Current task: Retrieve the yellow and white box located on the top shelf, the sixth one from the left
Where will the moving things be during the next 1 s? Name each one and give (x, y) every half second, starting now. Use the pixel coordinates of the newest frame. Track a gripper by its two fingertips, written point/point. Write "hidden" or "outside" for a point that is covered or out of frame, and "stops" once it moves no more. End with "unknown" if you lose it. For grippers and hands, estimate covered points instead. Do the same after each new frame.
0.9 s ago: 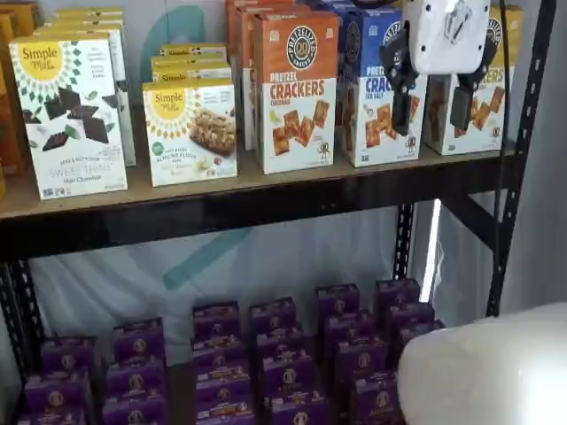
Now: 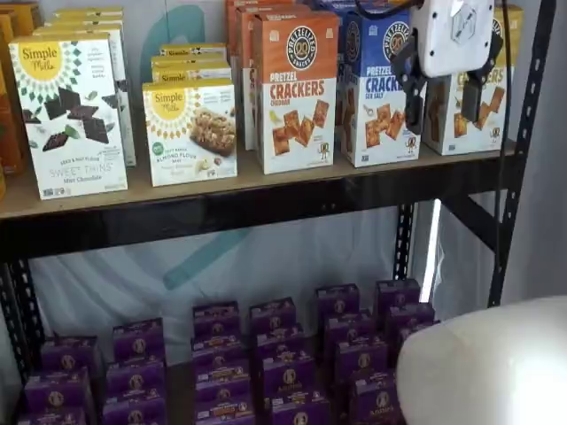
robot gripper: (414, 132)/(470, 120) (430, 110)/(482, 103) (443, 103)/(493, 96)

